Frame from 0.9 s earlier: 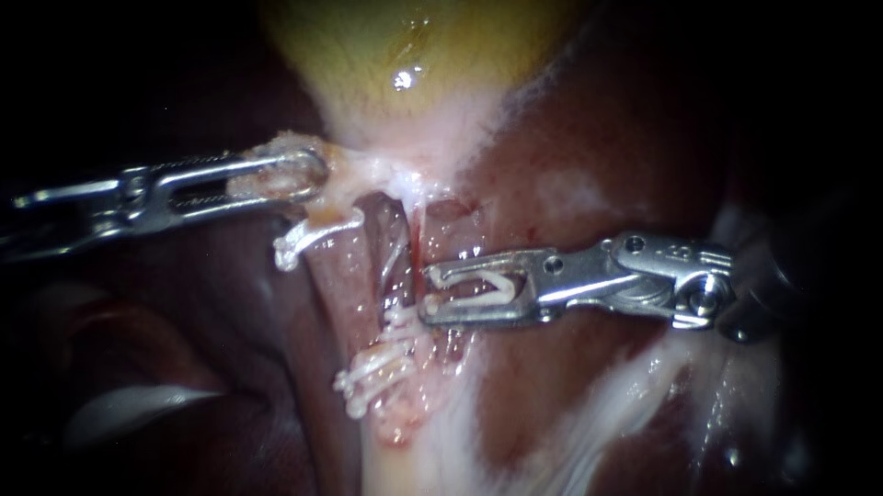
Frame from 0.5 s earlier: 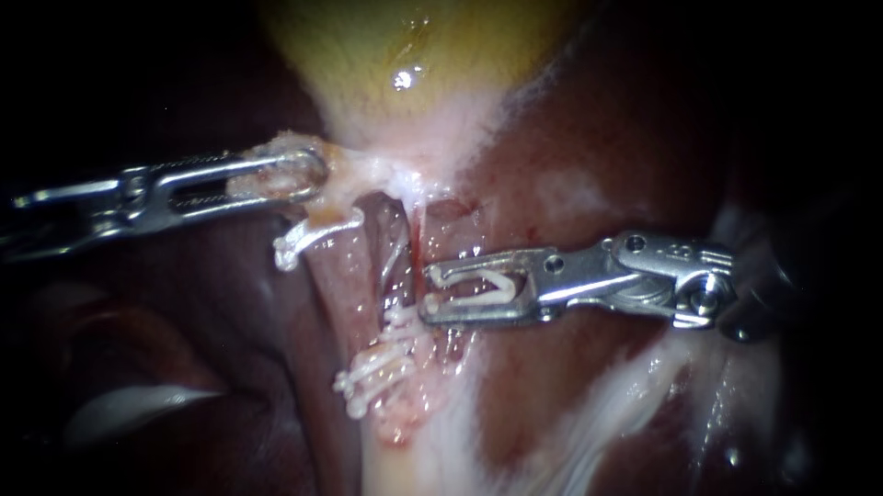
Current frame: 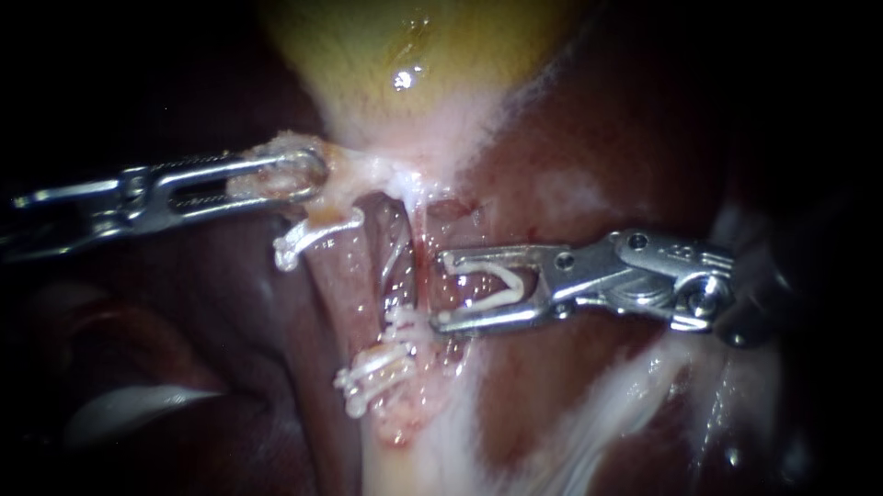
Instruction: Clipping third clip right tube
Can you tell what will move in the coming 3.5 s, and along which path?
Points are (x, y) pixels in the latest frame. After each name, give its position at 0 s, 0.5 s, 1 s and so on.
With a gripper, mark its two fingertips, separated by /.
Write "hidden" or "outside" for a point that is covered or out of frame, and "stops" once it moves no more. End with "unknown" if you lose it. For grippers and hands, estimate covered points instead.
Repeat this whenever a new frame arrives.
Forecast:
white surgical clip: (483, 288) (472, 273) (453, 275) (434, 276) (424, 287) (419, 271) (419, 240) (430, 242)
right gripper: (440, 258)/(432, 324) (432, 241)/(421, 302) (411, 245)/(403, 305) (390, 249)/(385, 309) (378, 260)/(378, 322) (372, 248)/(372, 302) (370, 230)/(373, 248) (384, 236)/(385, 252)

